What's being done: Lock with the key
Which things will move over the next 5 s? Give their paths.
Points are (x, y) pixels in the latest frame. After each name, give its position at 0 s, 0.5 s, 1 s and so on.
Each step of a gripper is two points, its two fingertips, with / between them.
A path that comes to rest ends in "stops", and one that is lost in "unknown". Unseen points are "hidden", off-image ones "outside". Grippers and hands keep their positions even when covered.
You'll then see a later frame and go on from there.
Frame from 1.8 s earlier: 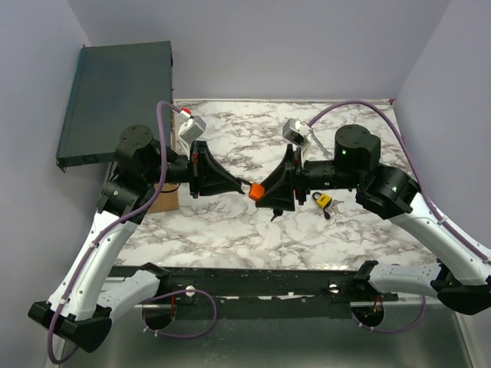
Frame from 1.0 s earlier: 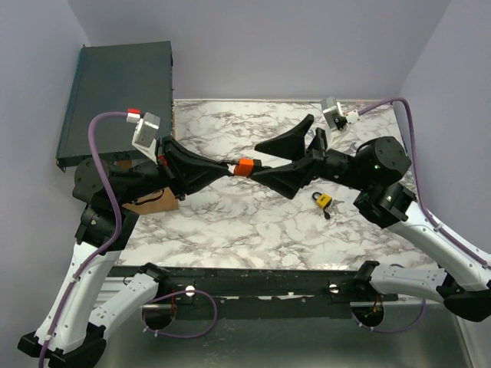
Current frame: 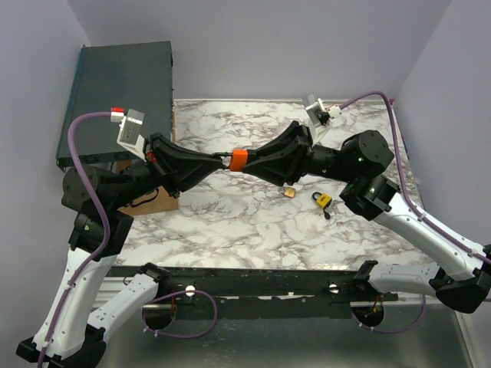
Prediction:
orange padlock: (236, 160) (236, 164) (243, 174) (245, 173) (248, 173) (248, 172) (247, 171) (244, 171) stops
robot's left gripper: (222, 158)/(222, 159) (223, 156)/(225, 160) (223, 166)/(227, 173) (227, 173)/(230, 181) (230, 173)/(231, 173) (230, 173)/(231, 173) (235, 174)/(235, 174) stops
robot's right gripper: (242, 166)/(242, 158) (244, 169)/(244, 161) (255, 178)/(255, 171) (255, 175)/(256, 169) (258, 174)/(259, 168) (255, 175)/(255, 168) (253, 174)/(253, 167) (250, 172)/(251, 166) (246, 172)/(247, 165) stops

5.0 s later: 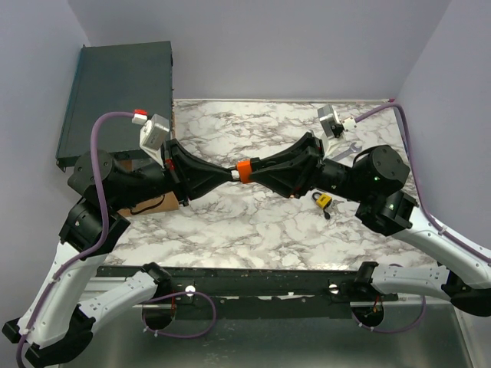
orange padlock: (242, 172) (241, 176) (240, 181) (235, 188) (238, 196) (239, 200) (239, 202) (240, 203) (240, 204) (241, 205) (242, 195)
black-headed keys on ring: hidden (267, 182) (267, 184) (261, 188) (263, 196) (264, 201) (265, 204) (266, 204) (268, 204) (268, 205) (266, 195)
robot's left gripper: (235, 174)/(235, 175) (239, 174)/(240, 176) (237, 180)/(237, 180) (228, 188)/(229, 189) (232, 197)/(232, 198) (233, 200)/(233, 201) (234, 201)/(234, 202) (234, 201)/(234, 202) (232, 203)/(232, 204) (232, 203)/(232, 204) (229, 201)/(229, 202)
robot's right gripper: (246, 174)/(246, 167) (245, 178)/(246, 171) (244, 187)/(246, 172) (270, 209)/(271, 176) (260, 204)/(261, 184) (260, 206)/(259, 195) (260, 206)/(259, 199) (261, 206)/(261, 199) (272, 202)/(271, 202) (273, 203)/(273, 202) (286, 203)/(286, 202)

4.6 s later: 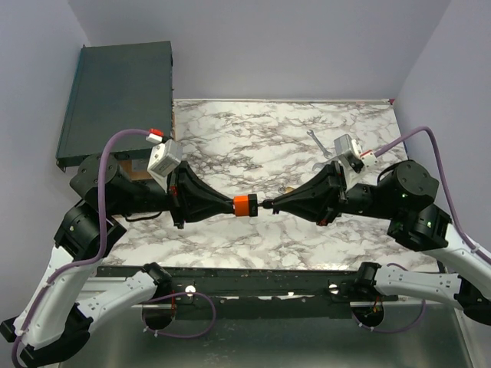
orange padlock: (241, 205) (242, 192) (244, 178) (248, 184) (257, 185) (259, 188) stops
black-headed keys on ring: (268, 205) (265, 193) (263, 181) (264, 169) (269, 171) (270, 175) (269, 181) (263, 187) (256, 195) stops
robot's left gripper: (233, 203)/(233, 204) (228, 200)/(228, 201) (236, 175)/(236, 175) (247, 184)/(247, 184) (257, 185)/(257, 185) (259, 188)/(259, 188) (249, 193)/(259, 188) (233, 185)/(250, 180) (225, 185)/(243, 180) (220, 182)/(241, 177) (214, 163)/(238, 162)
robot's right gripper: (274, 202)/(274, 202) (287, 201)/(287, 200) (270, 176)/(270, 176) (271, 160)/(271, 160) (276, 166)/(276, 166) (273, 170)/(274, 170) (273, 177)/(273, 177) (267, 185)/(267, 185) (260, 190)/(261, 190) (251, 187)/(267, 187) (253, 163)/(274, 163)

